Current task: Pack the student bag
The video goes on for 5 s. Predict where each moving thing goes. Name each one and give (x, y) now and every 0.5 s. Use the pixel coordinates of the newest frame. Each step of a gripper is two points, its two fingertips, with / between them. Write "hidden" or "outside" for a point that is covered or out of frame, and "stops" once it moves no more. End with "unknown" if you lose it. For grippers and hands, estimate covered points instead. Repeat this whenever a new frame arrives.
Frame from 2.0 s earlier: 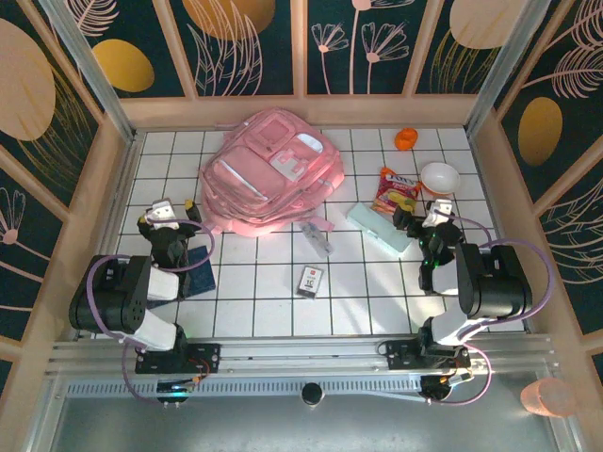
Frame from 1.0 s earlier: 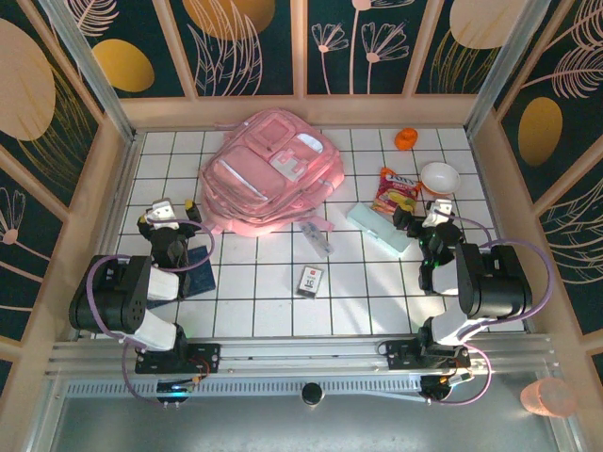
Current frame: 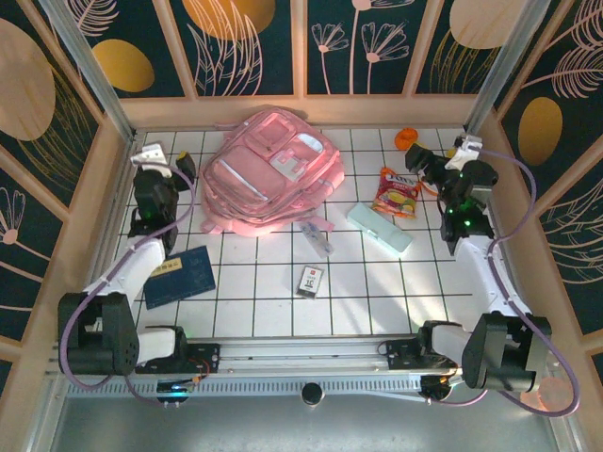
pink backpack: (271, 173) (273, 173) (289, 181) (299, 191) (302, 196) (302, 196) (302, 195) (296, 191) (280, 186) stops
clear plastic case: (316, 238) (316, 238) (325, 244) (338, 252) (343, 256) stops
mint green pencil case: (379, 229) (379, 229) hidden hidden hidden hidden hidden (391, 234) stops
robot's left gripper: (157, 160)/(181, 155) (200, 188)/(213, 183) (231, 210)/(236, 209) (263, 235)/(273, 236) (278, 211)/(285, 230) (305, 212)/(305, 233) (309, 214)/(310, 223) (296, 190)/(296, 190) (276, 172)/(276, 172) stops
robot's right gripper: (415, 145)/(446, 152) (334, 189)/(354, 200) (315, 208)/(334, 222) (326, 199)/(343, 215) (342, 193)/(359, 206) (347, 196)/(365, 209) (350, 195)/(369, 207) (356, 197)/(379, 204) (348, 210)/(366, 199) (339, 201)/(352, 186) (343, 193)/(348, 186)

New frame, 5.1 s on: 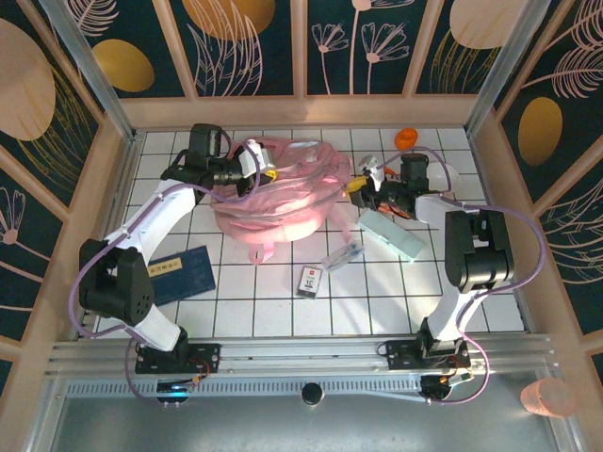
pink backpack: (281, 188) (282, 189) (281, 189) (280, 187) (279, 185) (278, 183) (276, 183) (265, 186) (258, 183) (259, 178) (259, 176)
robot's left gripper: (276, 171)/(276, 171) (277, 170)/(277, 170) (278, 167)/(278, 167) (273, 165)/(274, 165) (273, 157)/(273, 157) (277, 159)/(277, 159) (276, 155)/(276, 156) (262, 162)/(262, 163) (267, 147)/(267, 147) (273, 139)/(273, 139) (277, 136)/(278, 136)
robot's right gripper: (345, 193)/(349, 187) (343, 192)/(349, 181) (343, 193)/(344, 191) (343, 189)/(343, 188) (342, 196)/(342, 196) (328, 196)/(328, 196) (324, 187)/(324, 187) (321, 174)/(321, 174) (313, 176)/(313, 176) (309, 181)/(309, 181) (292, 191)/(292, 191)

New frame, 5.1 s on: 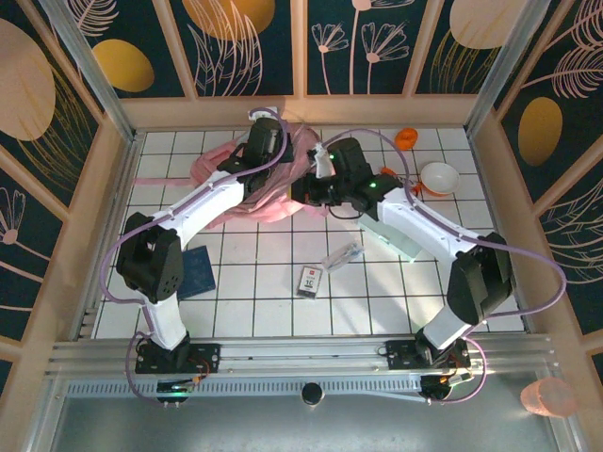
pink backpack: (259, 176) (264, 178) (274, 182) (283, 185) (283, 185) (284, 185) (284, 184) (285, 184) (285, 184) (286, 185) (291, 187)
robot's left gripper: (277, 136)/(278, 136) (282, 141)/(282, 141) (285, 145)/(286, 145) (298, 152)/(298, 152) (270, 127)/(281, 131) (244, 189)/(259, 189) (263, 217)/(276, 219) (266, 210)/(278, 213) (275, 212)/(275, 213) (247, 207)/(247, 207) (225, 197)/(225, 197)
robot's right gripper: (289, 195)/(289, 195) (300, 197)/(311, 202) (320, 177)/(334, 189) (302, 171)/(311, 179) (297, 166)/(298, 166) (293, 164)/(293, 165) (289, 163)/(289, 163) (287, 162)/(288, 162) (286, 160)/(287, 161) (293, 156)/(293, 156) (304, 140)/(304, 140)

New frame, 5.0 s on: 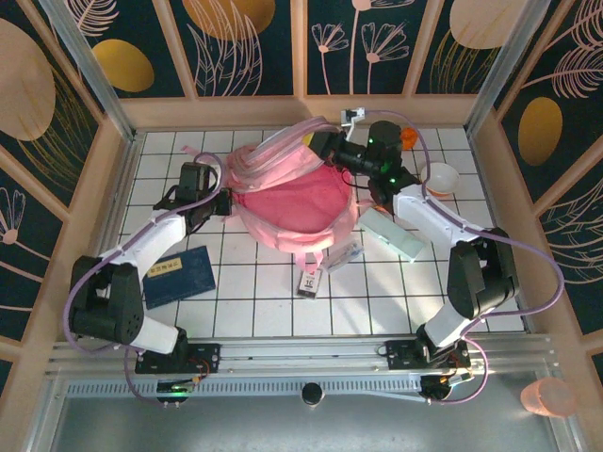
pink backpack: (291, 187) (291, 191) (288, 191) (273, 193) (278, 198) (287, 199) (263, 190) (255, 186) (264, 187) (268, 187) (271, 186)
robot's left gripper: (226, 197)/(226, 197) (212, 185)/(230, 186) (233, 156)/(254, 181) (235, 150)/(257, 170) (253, 161)/(254, 161) (274, 182)/(274, 182) (229, 173)/(230, 173) (242, 193)/(242, 193) (256, 180)/(264, 200) (203, 166)/(229, 163) (187, 258)/(193, 232)
robot's right gripper: (304, 140)/(304, 141) (305, 137)/(306, 138) (283, 137)/(283, 137) (267, 145)/(267, 146) (279, 163)/(287, 169) (300, 200)/(312, 205) (327, 213)/(341, 222) (341, 216)/(356, 225) (328, 209)/(343, 217) (312, 176)/(327, 182) (266, 183)/(280, 186)

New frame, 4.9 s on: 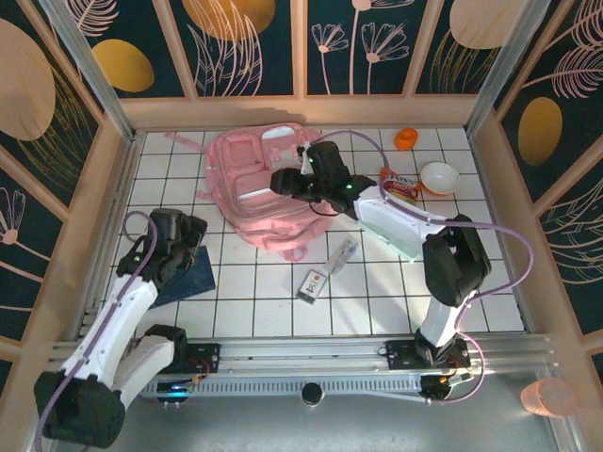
dark blue book: (179, 277) (179, 277) (178, 275) (170, 257) (168, 252) (168, 251) (174, 247) (181, 243) (187, 238) (187, 238) (192, 234)
robot's left gripper: (191, 251)/(200, 227) (187, 290)/(188, 266) (189, 298)/(192, 280) (171, 265)/(179, 247) (142, 267)/(147, 240) (141, 272)/(148, 246) (149, 239)/(159, 218) (143, 226)/(158, 205) (166, 251)/(176, 236) (170, 257)/(179, 244) (176, 249)/(183, 238)
robot's right gripper: (272, 183)/(287, 187) (250, 185)/(262, 187) (211, 203)/(223, 204) (201, 204)/(212, 205) (203, 210)/(214, 210) (206, 212)/(217, 212) (208, 212)/(219, 212) (207, 218)/(218, 217) (210, 228)/(219, 225) (214, 233)/(219, 230) (218, 232)/(221, 230)

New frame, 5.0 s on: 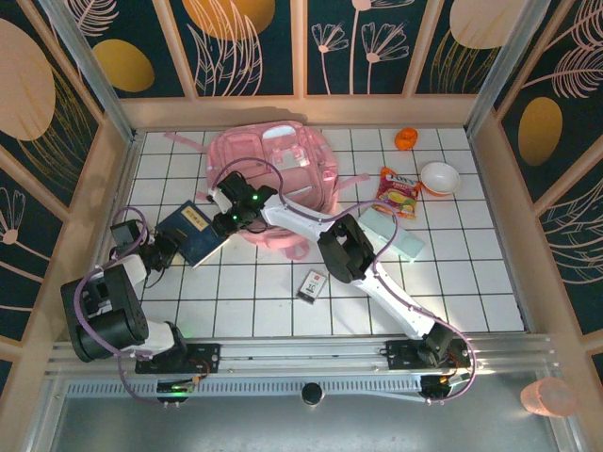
dark blue book: (192, 234) (197, 222) (194, 220) (182, 166) (278, 142) (304, 143) (315, 146) (315, 152) (338, 179) (334, 189) (329, 200)
robot's left gripper: (176, 249)/(183, 238) (194, 235)/(200, 225) (193, 232)/(195, 230) (180, 182)/(182, 181) (264, 162)/(266, 163) (288, 164)/(289, 165) (300, 167)/(300, 169) (299, 161)/(303, 173) (282, 160)/(292, 190) (287, 178)/(293, 208) (297, 202)/(298, 205)
robot's right gripper: (218, 232)/(220, 230) (222, 226)/(224, 225) (220, 227)/(224, 225) (232, 193)/(242, 189) (304, 171)/(314, 169) (328, 168)/(338, 165) (323, 170)/(331, 165) (328, 178)/(328, 177) (354, 202)/(355, 201) (346, 226)/(346, 225) (345, 220)/(345, 219)

